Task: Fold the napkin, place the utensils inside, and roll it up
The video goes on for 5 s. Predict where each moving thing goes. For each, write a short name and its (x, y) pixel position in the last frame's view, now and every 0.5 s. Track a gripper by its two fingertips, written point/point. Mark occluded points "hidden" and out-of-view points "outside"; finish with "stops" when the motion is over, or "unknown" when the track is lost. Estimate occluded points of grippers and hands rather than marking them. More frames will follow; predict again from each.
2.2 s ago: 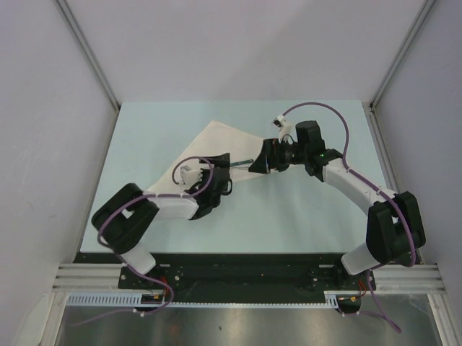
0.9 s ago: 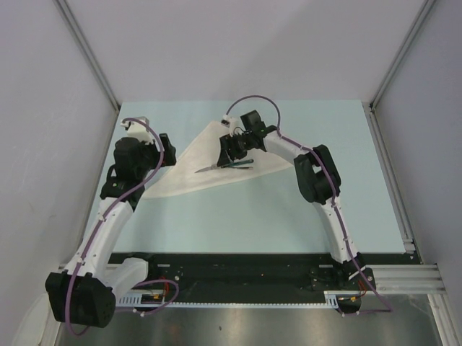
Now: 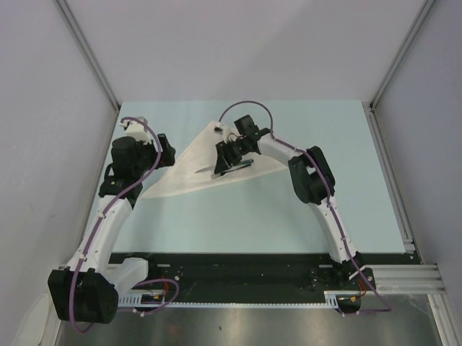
robot's left gripper: (149, 152)/(173, 149) (150, 153)/(173, 150) (147, 157)/(170, 152) (145, 157)/(169, 152) (145, 157)/(169, 152) (143, 158)/(166, 152) (142, 158)/(165, 152) stops
robot's right gripper: (215, 173)/(220, 170) (213, 178)/(220, 173) (258, 140)/(270, 140) (306, 151)/(318, 158) (310, 152)/(318, 158) (312, 155)/(318, 159) (312, 155)/(318, 160) (313, 156)/(317, 159) (312, 158)/(312, 158) (269, 136)/(269, 136) (222, 156)/(222, 156)

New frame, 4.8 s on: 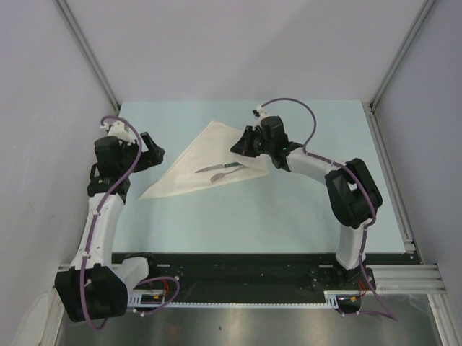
robot's left gripper: (140, 157)/(162, 150) (141, 157)/(162, 150) (140, 157)/(162, 150) (142, 187)/(159, 174) (142, 212)/(148, 199) (136, 209)/(141, 198) (137, 205)/(141, 194) (138, 203)/(141, 195) (140, 199)/(141, 199) (140, 191)/(140, 191) (179, 156)/(179, 156)
robot's right gripper: (232, 150)/(232, 150) (210, 154)/(211, 154) (203, 160)/(213, 161) (220, 147)/(231, 149) (249, 139)/(259, 142) (250, 143)/(260, 146) (251, 147)/(261, 150) (251, 147)/(261, 150) (251, 148)/(262, 151) (255, 148)/(266, 151) (257, 154)/(268, 156)

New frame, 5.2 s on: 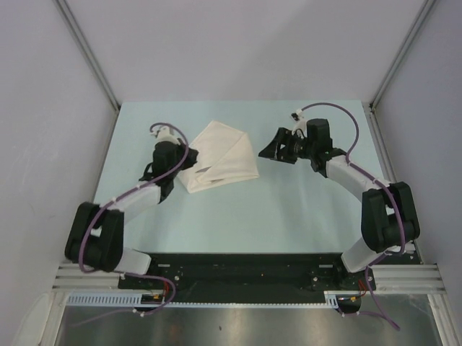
robot's left gripper: (196, 151)/(196, 151) (240, 153)/(240, 153) (253, 160)/(253, 160) (258, 163)/(258, 163) (259, 162)/(259, 162) (259, 158)/(259, 158) (261, 162)/(261, 162) (251, 163)/(268, 171) (209, 160)/(229, 161) (190, 180)/(207, 175) (189, 183)/(204, 179)
robot's right gripper: (260, 154)/(271, 157) (269, 156)/(280, 159) (269, 158)/(281, 161) (269, 160)/(281, 163) (269, 160)/(281, 163) (269, 160)/(280, 163) (269, 161)/(280, 164) (270, 165)/(282, 169) (261, 164)/(271, 170) (255, 166)/(262, 170) (257, 169)/(258, 170)

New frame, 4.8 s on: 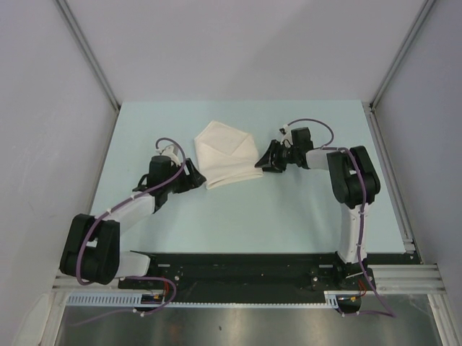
white cloth napkin: (227, 155) (229, 157) (236, 163) stops
robot's left gripper: (190, 183)/(205, 178) (188, 189)/(202, 184) (197, 186)/(206, 180) (204, 186)/(209, 182) (207, 188)/(211, 185) (212, 189)/(212, 189) (212, 181)/(212, 181) (210, 185)/(210, 185) stops
robot's right gripper: (255, 166)/(260, 169) (257, 174)/(257, 174) (262, 189)/(262, 189) (262, 189)/(262, 189) (262, 189)/(262, 189) (263, 187)/(268, 189) (231, 186)/(246, 175) (215, 204)/(227, 185) (209, 193)/(220, 176) (223, 188)/(232, 176) (229, 186)/(230, 185)

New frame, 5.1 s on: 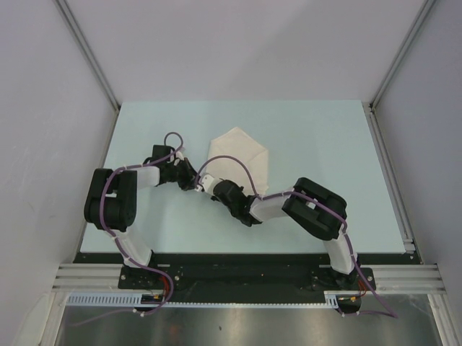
white cloth napkin: (238, 164) (235, 169) (233, 179) stops
robot's left gripper: (208, 184)/(208, 184) (189, 181)/(201, 171) (181, 193)/(197, 187) (197, 198)/(215, 201) (200, 192)/(215, 195) (203, 196)/(220, 200) (208, 203)/(214, 204) (208, 200)/(208, 200) (207, 198)/(207, 198) (206, 198)/(206, 198) (203, 197)/(210, 194)
robot's right gripper: (229, 186)/(229, 186) (226, 192)/(226, 192) (224, 203)/(224, 203) (225, 204)/(225, 204) (226, 203)/(226, 203) (226, 203)/(226, 203) (226, 203)/(226, 203) (227, 204)/(231, 201) (230, 202)/(241, 188) (222, 206)/(232, 188) (229, 202)/(229, 202)

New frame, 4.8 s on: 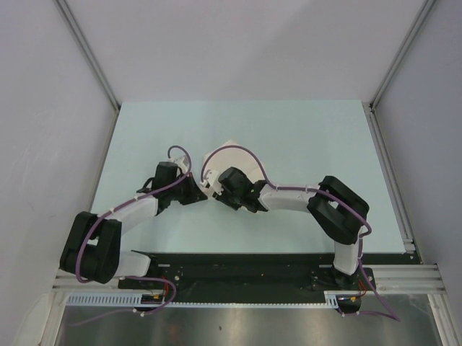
white cloth napkin: (233, 177) (232, 183) (231, 189) stops
robot's left gripper: (206, 197)/(206, 197) (194, 190)/(209, 186) (192, 201)/(208, 201) (194, 207)/(212, 210) (197, 208)/(213, 210) (204, 208)/(207, 208) (201, 204)/(201, 204) stops
robot's right gripper: (228, 201)/(231, 196) (228, 205)/(228, 205) (225, 214)/(225, 214) (226, 213)/(226, 213) (226, 213)/(226, 213) (226, 213)/(226, 213) (226, 213)/(226, 213) (225, 214)/(227, 213) (231, 206)/(237, 201) (220, 201)/(224, 196) (217, 207)/(220, 203)

